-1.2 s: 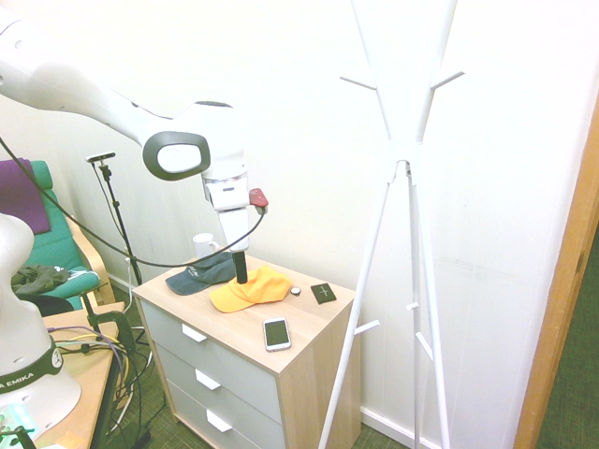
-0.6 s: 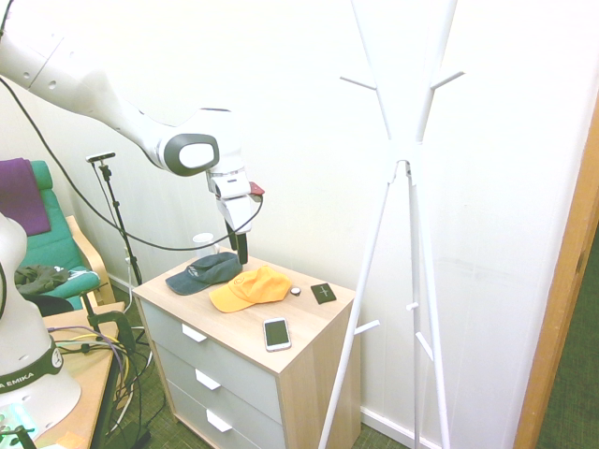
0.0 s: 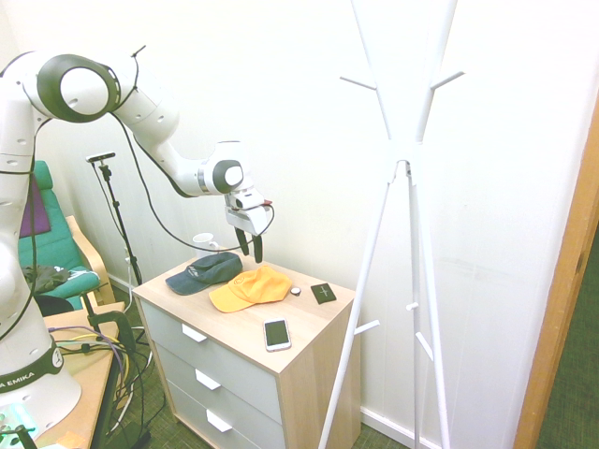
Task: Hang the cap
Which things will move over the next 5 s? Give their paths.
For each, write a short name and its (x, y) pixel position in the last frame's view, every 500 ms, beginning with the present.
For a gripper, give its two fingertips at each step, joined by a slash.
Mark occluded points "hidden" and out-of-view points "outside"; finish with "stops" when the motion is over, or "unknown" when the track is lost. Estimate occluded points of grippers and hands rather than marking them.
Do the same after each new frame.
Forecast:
gripper: (260, 261)/(248, 254) (274, 263)/(261, 258) (282, 266)/(269, 261) (280, 266)/(271, 263) (276, 267)/(274, 266) (273, 265)/(273, 265) (274, 259)/(274, 259) (273, 262)/(269, 260) (276, 266)/(266, 262) stops

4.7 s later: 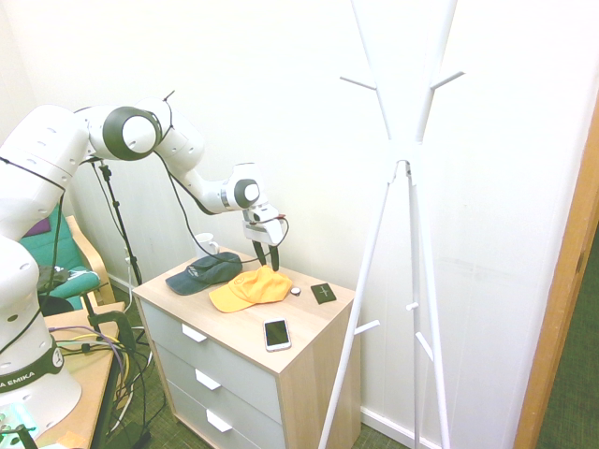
yellow baseball cap: (252, 288) (254, 289) (255, 290) (272, 285) (312, 197) (322, 117) (308, 64) (320, 83) (332, 112) (343, 136) (346, 143)
small round black-and-white gadget: (296, 291) (296, 291) (296, 291) (307, 293) stops
gripper: (277, 269)/(265, 265) (276, 269)/(269, 266) (275, 269)/(272, 268) (290, 252)/(289, 252) (307, 170)/(306, 171) (306, 79)/(306, 82) (286, 7)/(286, 11) (317, 34)/(318, 38) (322, 84)/(322, 87) (323, 82)/(324, 94) (305, 114)/(300, 126)

